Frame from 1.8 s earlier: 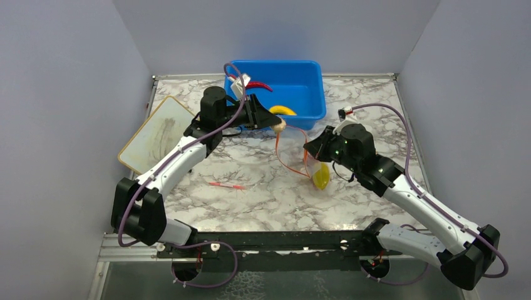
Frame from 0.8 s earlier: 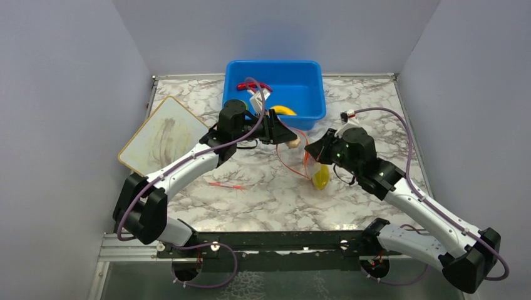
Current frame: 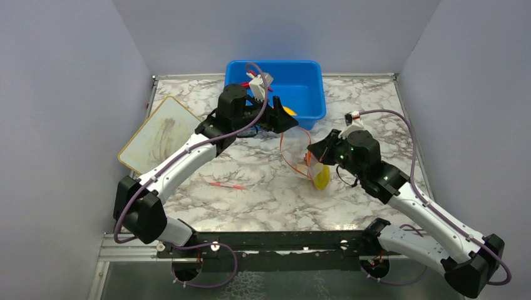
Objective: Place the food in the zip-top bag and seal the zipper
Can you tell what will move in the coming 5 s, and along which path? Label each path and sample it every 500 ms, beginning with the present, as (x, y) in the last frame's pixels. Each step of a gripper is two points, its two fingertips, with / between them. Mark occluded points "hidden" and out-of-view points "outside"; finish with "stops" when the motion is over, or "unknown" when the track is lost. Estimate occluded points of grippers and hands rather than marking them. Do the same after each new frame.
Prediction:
red chili pepper: (254, 85) hidden hidden hidden (254, 85) (255, 86) (257, 87) (261, 89) (263, 89) (264, 88) (268, 82)
robot's left gripper: (286, 117)/(298, 122) (266, 91)/(282, 101) (258, 78)/(269, 88) (251, 82)/(258, 91) (245, 85)/(252, 95) (242, 81)/(249, 91) (242, 84)/(246, 90) (248, 91)/(252, 97) (247, 87)/(253, 96) (249, 92)/(252, 96) (251, 88)/(254, 91)
robot's right gripper: (309, 146)/(310, 146) (314, 146)/(315, 146) (316, 142)/(316, 142) (317, 141)/(318, 141) (313, 137)/(314, 137) (315, 138)/(315, 138) stops

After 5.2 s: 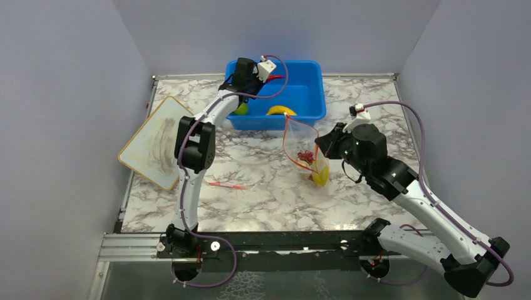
white garlic bulb: (303, 163) (301, 164) (300, 164) (294, 159) (293, 156) (292, 157) (294, 157) (300, 157) (312, 160) (322, 164) (326, 167)
red chili pepper: (269, 80) (275, 78) (276, 93) (287, 108) (295, 122) (293, 133) (286, 154) (293, 154) (305, 158) (314, 162) (318, 165)
clear zip-top bag with orange zipper: (306, 151) (303, 151) (300, 151) (296, 151) (295, 150) (295, 149) (295, 149) (299, 150) (310, 153) (320, 157) (325, 160)
yellow star fruit: (320, 173) (319, 173) (317, 172) (308, 173) (305, 173) (305, 173) (306, 173) (311, 175) (325, 177) (334, 182) (338, 185)
red grape bunch: (306, 157) (304, 157) (302, 157) (298, 154) (295, 153) (295, 153) (295, 153) (301, 153) (313, 157) (323, 160) (327, 163)
robot's left gripper: (253, 87)/(257, 90) (262, 87)/(266, 89) (268, 105)/(271, 105) (284, 120)/(286, 122) (288, 133)/(291, 134) (286, 140)/(290, 142) (283, 136)/(291, 141) (271, 126)/(283, 132) (254, 115)/(270, 117) (255, 125)/(265, 118) (258, 122)/(268, 112)
robot's right gripper: (317, 139)/(318, 139) (313, 139)/(313, 139) (308, 138)/(308, 138) (305, 135)/(306, 135) (304, 135)/(305, 135) (304, 134)/(304, 135) (304, 134)/(305, 134) (312, 134)/(313, 134) (326, 140)/(327, 140) (340, 144)/(341, 144) (344, 148)/(345, 148)

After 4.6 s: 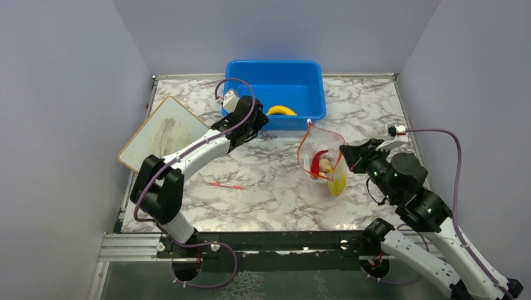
white garlic bulb: (325, 166) (327, 168) (328, 170) (330, 172) (331, 172) (331, 173) (332, 176) stops
red chili pepper: (317, 163) (319, 165) (320, 168) (321, 169) (322, 169) (323, 171) (323, 174) stops
yellow banana: (282, 110) (278, 112) (274, 115) (271, 116) (271, 116) (271, 121) (272, 132) stops
green lime: hidden hidden hidden hidden hidden (250, 96) (271, 95) (282, 96) stops
blue plastic bin: (275, 94) (273, 95) (272, 96) (271, 97) (272, 97) (276, 102) (283, 112) stops
clear zip-top bag with orange zipper: (324, 158) (325, 161) (327, 163) (328, 164) (330, 165) (331, 167) (333, 170) stops
yellow star fruit: (337, 183) (339, 186) (341, 190) stops
robot's left gripper: (255, 126)/(265, 117) (259, 121)/(267, 113) (249, 114)/(255, 110) (241, 105)/(242, 105) (233, 105)/(245, 100) (238, 118)/(249, 110) (245, 102)/(248, 100) (243, 104)/(246, 103) (234, 89)/(246, 88) (248, 100)/(259, 100) (268, 123)/(282, 125)
robot's right gripper: (341, 145)/(342, 145) (344, 148)/(345, 148) (344, 148)/(345, 148) (349, 150)/(350, 150) stops

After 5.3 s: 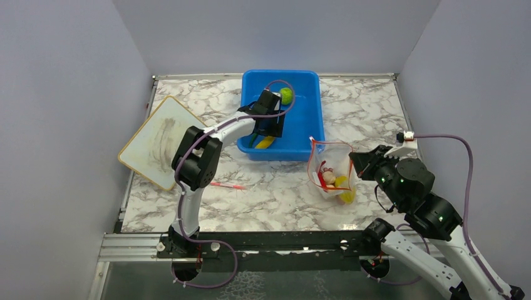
yellow banana: (270, 134) (270, 135) (269, 133) (268, 128) (272, 116) (289, 119) (309, 129) (318, 141) (322, 150) (325, 159) (322, 167)
robot's left gripper: (265, 132)/(280, 135) (269, 135)/(277, 137) (269, 134)/(276, 136) (270, 122)/(277, 123) (274, 107)/(281, 108) (291, 116)/(296, 116) (315, 122)/(319, 122) (320, 133)/(325, 133) (327, 144)/(332, 144) (328, 153)/(333, 154) (318, 155)/(330, 156)
robot's right gripper: (351, 152)/(352, 153) (351, 153)/(352, 153) (350, 153)/(351, 153) (346, 155)/(347, 155) (340, 155)/(341, 155) (334, 153)/(335, 153) (332, 152)/(332, 152) (331, 154)/(332, 154) (332, 154)/(332, 154) (333, 161)/(334, 161) (333, 160)/(334, 160)

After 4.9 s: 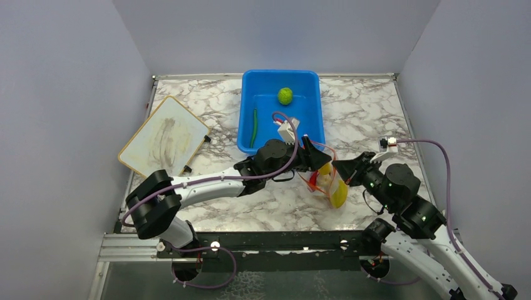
red chili pepper: (314, 178) (319, 178) (320, 178) (325, 178) stops
robot's left gripper: (320, 156)/(331, 157) (303, 152)/(318, 155) (296, 153)/(315, 159) (295, 143)/(312, 150) (271, 121)/(287, 126) (257, 109)/(270, 112) (257, 112)/(265, 114) (252, 114)/(258, 116) (252, 116)/(258, 118) (256, 117)/(257, 117) (260, 114)/(261, 115)
robot's right gripper: (334, 161)/(334, 161) (335, 160)/(336, 160) (336, 161)/(337, 161) (342, 158)/(343, 158) (345, 159)/(346, 159) stops

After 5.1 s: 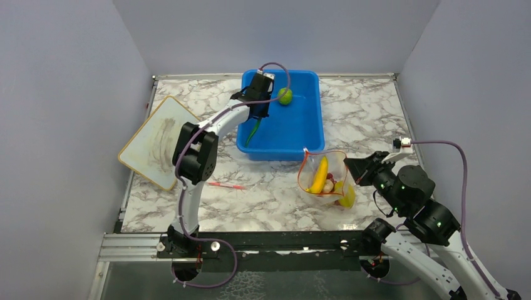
white garlic bulb: (328, 186) (328, 186) (325, 186) (319, 184) stops
yellow banana: (320, 176) (319, 176) (316, 177) (313, 175) (313, 174) (313, 174) (310, 179) (309, 180) (309, 180) (309, 178) (309, 175)
long green chili pepper: (256, 127) (261, 127) (272, 121) (298, 135) (305, 138) (308, 145) (310, 163) (309, 170) (308, 173) stops
clear zip-top bag with orange zipper: (326, 177) (326, 177) (321, 177) (315, 176) stops
yellow star fruit: (345, 195) (345, 195) (343, 195) (335, 195) (333, 196) (333, 196) (337, 194) (339, 193) (339, 193) (336, 193) (333, 194)
red grape bunch: (331, 179) (331, 179) (329, 178) (324, 176) stops
robot's left gripper: (261, 112)/(262, 112) (270, 109)/(272, 109) (278, 103)/(279, 104) (304, 115)/(306, 116) (307, 121)/(308, 121) (307, 131)/(308, 131) (311, 153)/(313, 154) (298, 154)/(306, 155) (294, 158)/(301, 160) (299, 159)/(306, 160) (300, 164)/(306, 165)
robot's right gripper: (346, 158)/(347, 158) (341, 159)/(341, 159) (331, 158)/(331, 158) (327, 157)/(327, 157) (326, 157)/(326, 157) stops

